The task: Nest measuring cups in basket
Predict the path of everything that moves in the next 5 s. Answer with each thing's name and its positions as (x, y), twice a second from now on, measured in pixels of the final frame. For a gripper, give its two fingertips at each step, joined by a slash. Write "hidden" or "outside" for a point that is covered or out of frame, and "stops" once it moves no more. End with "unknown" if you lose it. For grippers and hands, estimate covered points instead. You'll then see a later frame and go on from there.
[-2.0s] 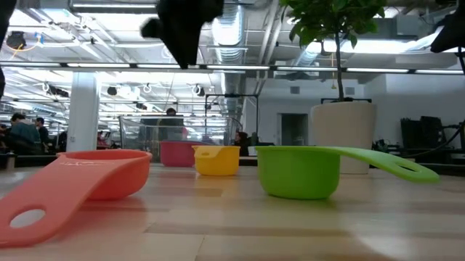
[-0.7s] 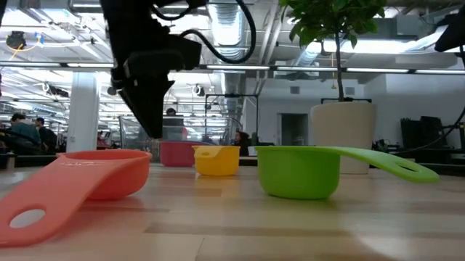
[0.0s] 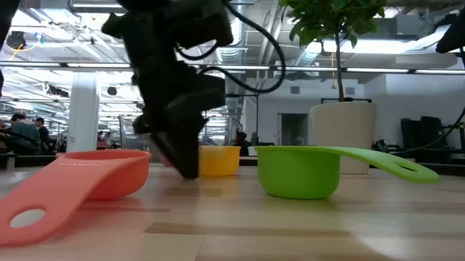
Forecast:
yellow measuring cup: (218, 159) (229, 159) (235, 159) (235, 159) (235, 159) (235, 159) (234, 158) (215, 81) (172, 78) (170, 98) (180, 117)
robot's left gripper: (192, 177)/(197, 178) (216, 122)/(221, 122) (228, 127)/(234, 126) (252, 123)/(258, 121) (252, 120)/(259, 118) (241, 157)/(249, 159) (244, 164)/(245, 165) (216, 70)/(216, 70) (158, 73)/(158, 73) (153, 107)/(153, 107) (163, 122)/(163, 122)
robot's right gripper: (439, 45)/(438, 50) (439, 46)/(438, 51) (440, 46)/(439, 50) (442, 46)/(441, 51) (443, 49)/(441, 53) (442, 50)/(441, 54) (442, 51)/(441, 55) (443, 48)/(442, 52) (426, 45)/(426, 50) (389, 59)/(391, 63) (376, 80)/(379, 82)

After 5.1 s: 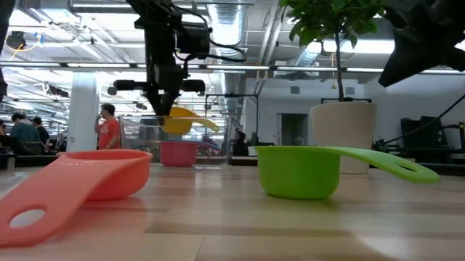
yellow measuring cup: (182, 120) (184, 127) (182, 130) (179, 134) (179, 145) (179, 145) (179, 145) (179, 145) (177, 146) stops
robot's left gripper: (163, 125)/(163, 125) (163, 132)/(163, 132) (161, 133)/(161, 133) (164, 133)/(160, 133) (166, 124)/(160, 124) (228, 99)/(228, 98) (212, 130)/(211, 131) (217, 136)/(216, 138) (215, 142)/(213, 144) (206, 144)/(204, 145) (212, 129)/(210, 129)
robot's right gripper: (377, 83)/(380, 85) (377, 83)/(380, 86) (380, 85)/(383, 87) (381, 86)/(384, 88) (381, 86)/(384, 88) (382, 88)/(385, 90) (388, 89)/(390, 91) (389, 90)/(391, 92) (390, 90)/(392, 92) (393, 91)/(396, 93) (394, 90)/(396, 92)

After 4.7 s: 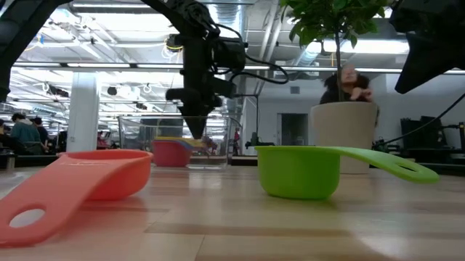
green measuring cup: (318, 170) (318, 170) (318, 170) (318, 170) (318, 170) (318, 170) (318, 170) (317, 170) (268, 87) (195, 47) (177, 89)
robot's left gripper: (198, 139)/(196, 139) (213, 105)/(212, 105) (129, 55)/(125, 51) (160, 44)/(158, 35) (256, 78)/(257, 72) (301, 70)/(300, 65) (303, 133)/(298, 132) (305, 170)/(300, 172) (269, 133)/(269, 133) (195, 37)/(195, 37) (178, 93)/(178, 93)
robot's right gripper: (394, 90)/(396, 93) (394, 90)/(396, 92) (391, 86)/(394, 89) (385, 70)/(387, 74) (395, 60)/(396, 64) (394, 57)/(395, 62) (394, 58)/(395, 63) (398, 55)/(398, 61) (402, 55)/(402, 60) (402, 56)/(402, 61) (394, 56)/(394, 61)

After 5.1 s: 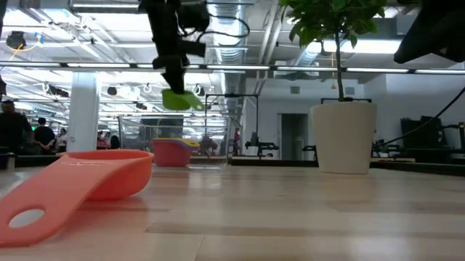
green measuring cup: (180, 100) (179, 113) (178, 124) (176, 134) (176, 144) stops
robot's left gripper: (182, 99)/(182, 99) (180, 116)/(180, 116) (178, 121)/(178, 121) (177, 121)/(177, 122) (181, 97)/(181, 94) (195, 65)/(194, 61) (216, 49)/(217, 44) (225, 43)/(226, 38) (226, 45)/(227, 41) (224, 48)/(224, 44) (220, 51)/(221, 47)
robot's right gripper: (394, 56)/(394, 61) (394, 56)/(395, 61) (394, 56)/(395, 61) (395, 56)/(395, 61) (397, 57)/(397, 62) outside outside outside outside outside outside

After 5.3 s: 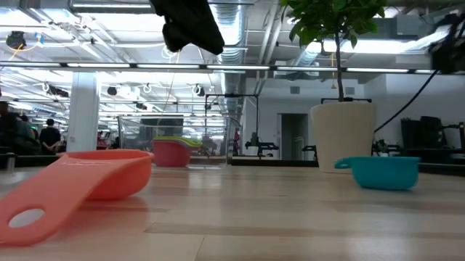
yellow measuring cup: (174, 146) (174, 146) (174, 146) (174, 146) (174, 146) (175, 146) (184, 140) (198, 145) stops
green measuring cup: (176, 144) (176, 144) (176, 144) (176, 144) (176, 144) (176, 143) (186, 136) (200, 142) stops
teal measuring cup: (383, 172) (234, 167) (144, 165) (150, 165) (154, 165) (154, 165) (154, 165) (171, 120) (183, 110) (193, 108) (203, 106)
pink measuring cup: (172, 153) (172, 153) (172, 153) (172, 153) (172, 153) (173, 153) (182, 146) (196, 151) stops
clear plastic basket: (179, 142) (179, 142) (179, 142) (179, 142) (179, 142) (179, 142) (186, 142) (194, 143) stops
robot's left gripper: (220, 51)/(221, 47) (215, 56)/(214, 53) (144, 94)/(143, 94) (109, 122)/(109, 121) (145, 131)/(146, 129) (162, 145)/(157, 147) (162, 167)/(158, 169) (183, 121)/(183, 121) (206, 60)/(206, 60) (200, 91)/(200, 91) (186, 103)/(186, 103)
robot's right gripper: outside (339, 151)/(339, 151) outside outside outside outside outside outside outside outside outside

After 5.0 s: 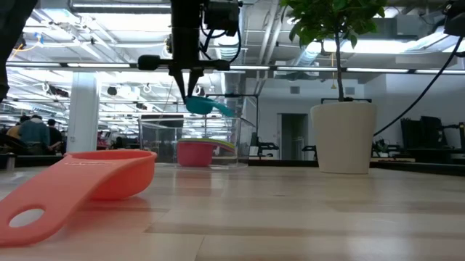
teal measuring cup: (203, 106) (203, 114) (203, 122) (202, 131) (201, 143) stops
coral measuring cup: (81, 186) (81, 186) (81, 186) (81, 186) (81, 186) (81, 186) (81, 186) (81, 186) (77, 180) (147, 160) (230, 66)
robot's left gripper: (186, 103)/(186, 103) (190, 116)/(190, 116) (187, 117)/(188, 117) (185, 118)/(189, 119) (199, 97)/(203, 96) (88, 60)/(87, 60) (119, 97)/(131, 90) (101, 125)/(110, 126) (94, 157)/(98, 163) (139, 174)/(140, 175) (217, 73)/(217, 73)

